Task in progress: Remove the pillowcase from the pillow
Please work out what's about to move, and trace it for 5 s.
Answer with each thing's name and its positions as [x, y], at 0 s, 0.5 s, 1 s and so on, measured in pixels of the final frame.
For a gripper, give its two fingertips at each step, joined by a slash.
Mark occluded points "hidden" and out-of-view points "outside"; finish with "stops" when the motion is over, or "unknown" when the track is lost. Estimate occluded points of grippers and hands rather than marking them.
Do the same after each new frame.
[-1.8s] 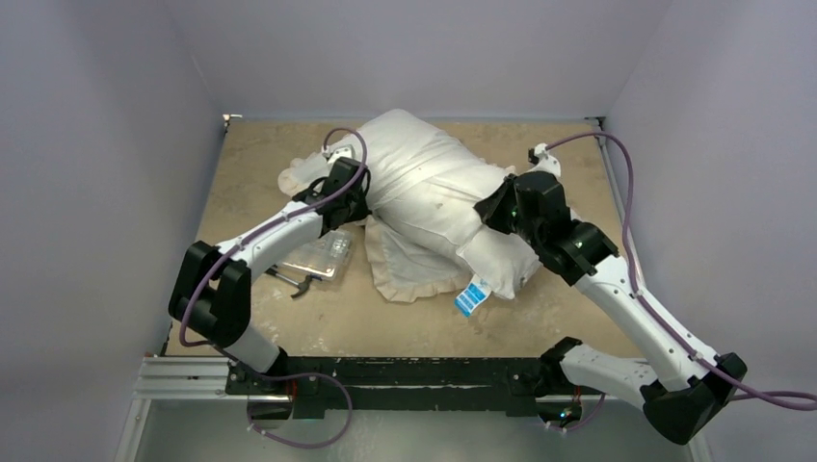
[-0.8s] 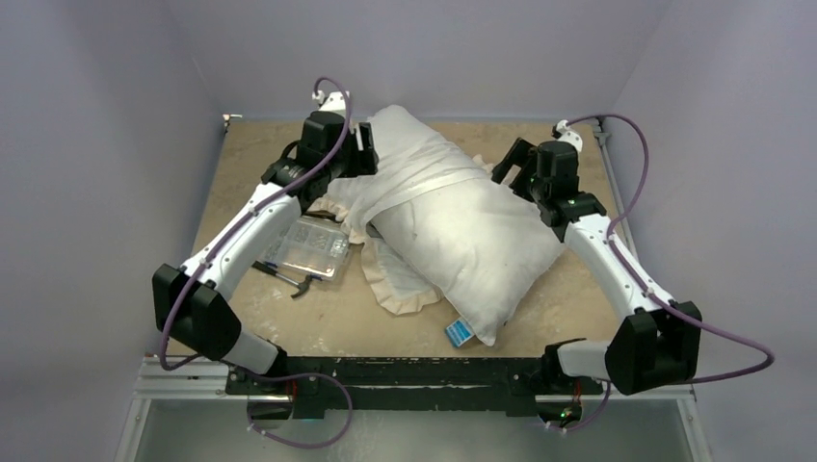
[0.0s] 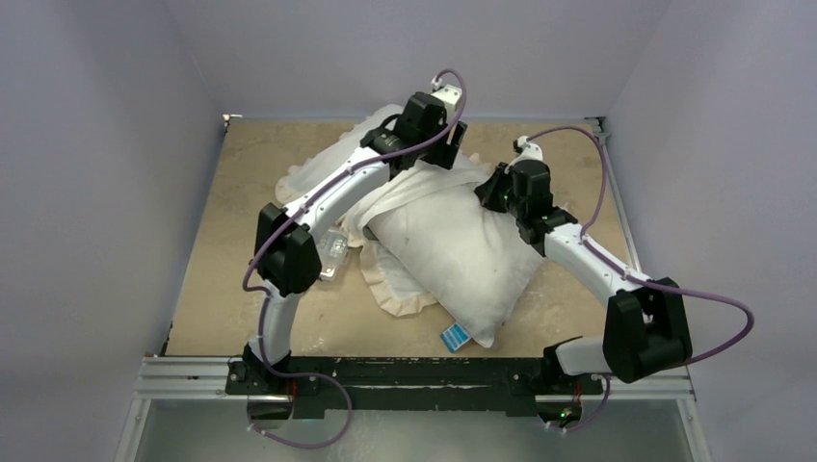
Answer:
white pillow: [447, 227] [440, 227] [439, 222] [437, 212] [409, 173] [406, 171] [406, 171] [405, 170] [410, 169] [445, 176] [457, 189]
white ruffled pillowcase: [378, 198] [366, 195] [364, 199] [361, 204] [343, 187] [342, 184] [340, 183] [339, 182] [342, 182] [374, 189] [388, 199]
clear plastic box: [310, 250] [306, 249] [308, 250] [310, 251] [299, 263] stops
black-handled hammer: [287, 278] [282, 277] [282, 277] [282, 278] [276, 297] stops
robot's left gripper: [429, 144]/[454, 156] [441, 163]/[459, 173] [442, 157]/[443, 158] [379, 126]/[380, 126] [353, 128]/[361, 127] [334, 140]/[361, 138] [321, 205]/[348, 202] [342, 220]/[367, 217] [358, 218]/[362, 218] [348, 195]/[349, 195] [336, 198]/[337, 197]
robot's right gripper: [475, 190]/[475, 191] [471, 192]/[472, 192] [487, 183]/[487, 183] [519, 172]/[519, 172] [513, 152]/[518, 155] [447, 165]/[482, 172] [407, 191]/[441, 195] [413, 192]/[415, 192] [419, 186]/[419, 186] [473, 166]/[474, 166] [484, 174]/[485, 175]

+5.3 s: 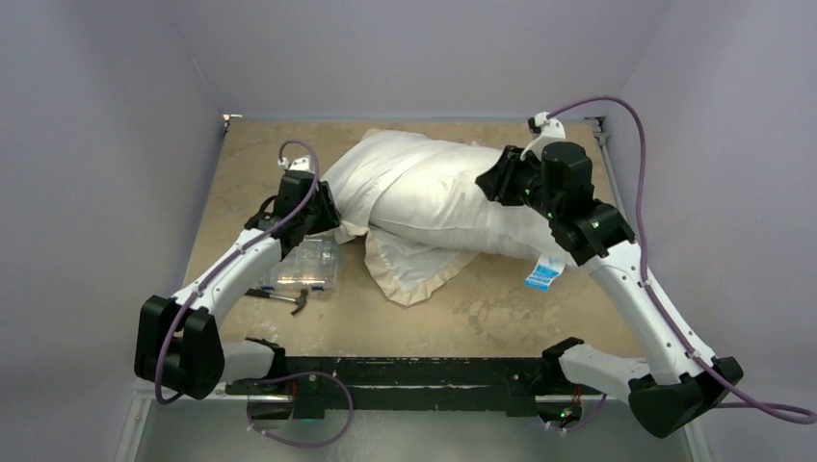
white pillow: [453, 198] [457, 227] [457, 227] [450, 237] [444, 242] [444, 245] [450, 236] [450, 237] [441, 244] stops
white ruffled pillowcase: [386, 207] [373, 207] [373, 207] [372, 213] [364, 211] [356, 211] [355, 208] [354, 215] [350, 223] stops
robot's left gripper: [323, 220]/[338, 216] [309, 194]/[337, 188] [322, 164]/[352, 161] [385, 141]/[416, 146] [412, 153]/[440, 162] [426, 165]/[427, 165] [372, 122]/[373, 122] [372, 142]/[377, 142] [343, 141]/[366, 136] [314, 185]/[341, 181] [333, 214]/[360, 212]
robot's right gripper: [478, 177]/[489, 177] [464, 146]/[498, 151] [482, 173]/[515, 183] [451, 198]/[454, 198] [447, 196]/[448, 196] [458, 192]/[459, 193] [476, 189]/[477, 189] [482, 195]/[482, 195] [458, 168]/[483, 180] [400, 208]/[437, 211] [399, 226]/[417, 227]

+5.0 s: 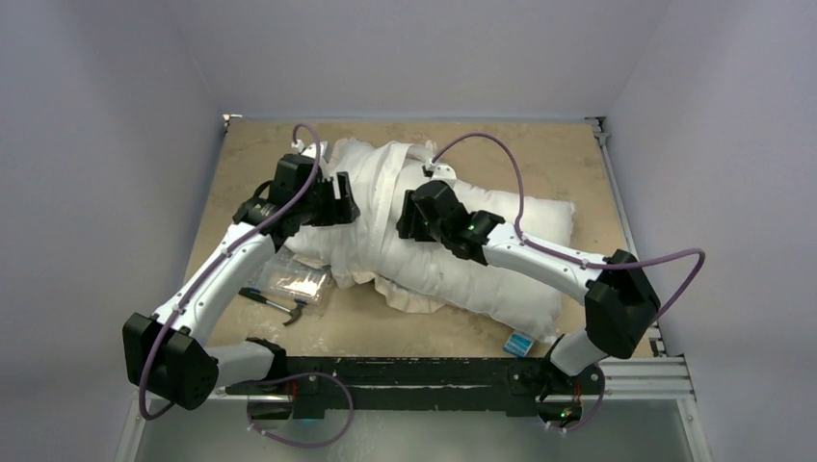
white pillow: [442, 244] [443, 244] [461, 232] [467, 227] [465, 231] [467, 232] [469, 234] [471, 232] [480, 220] [486, 226] [491, 205]
white ruffled pillowcase: [352, 223] [357, 222] [371, 217] [371, 214] [370, 214] [370, 214] [372, 214] [378, 211] [397, 195] [381, 198] [368, 185]
robot's left gripper: [332, 214]/[359, 212] [350, 219]/[365, 219] [344, 200]/[345, 200] [331, 215]/[332, 215] [325, 215]/[345, 212] [319, 232]/[343, 226] [339, 247]/[360, 242] [357, 250]/[372, 247] [357, 211]/[359, 211] [326, 203]/[328, 202] [323, 172]/[325, 171]
robot's right gripper: [398, 226]/[418, 227] [408, 222]/[408, 222] [464, 187]/[464, 187] [502, 165]/[502, 165] [412, 190]/[439, 190] [382, 238]/[420, 235] [402, 234]/[404, 234] [409, 224]/[410, 224] [442, 197]/[443, 197] [454, 197]/[455, 197] [475, 160]/[475, 160]

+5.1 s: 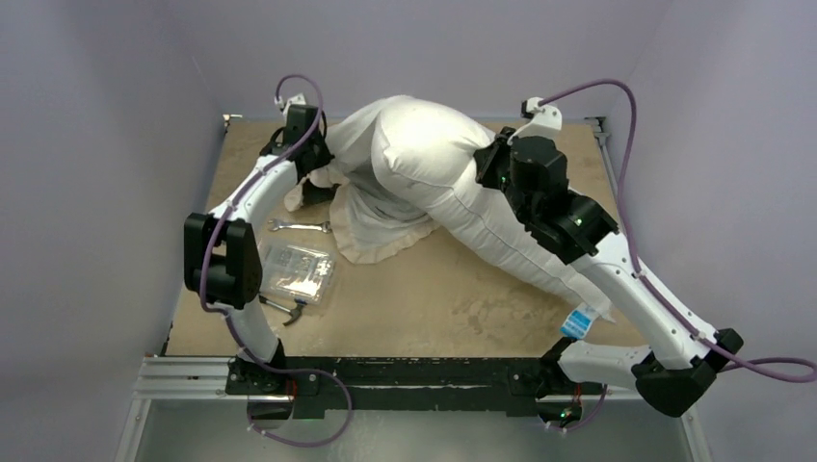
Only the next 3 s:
white pillow: [492, 202] [489, 189] [538, 194] [564, 208] [556, 217] [543, 217] [543, 217]
white ruffled pillowcase: [366, 182] [347, 177] [362, 174] [394, 182] [388, 194] stops
robot's left gripper: [322, 159]/[323, 159] [267, 154]/[268, 154] [343, 123]/[344, 123] [395, 166]/[397, 166] [381, 220]/[406, 222] [292, 172]/[334, 165] [170, 209]/[216, 180]
robot's right gripper: [480, 150]/[480, 150] [501, 137]/[502, 137] [538, 123]/[539, 123] [544, 134]/[544, 134] [532, 115]/[550, 130] [585, 95]/[612, 129] [658, 126]/[675, 168]

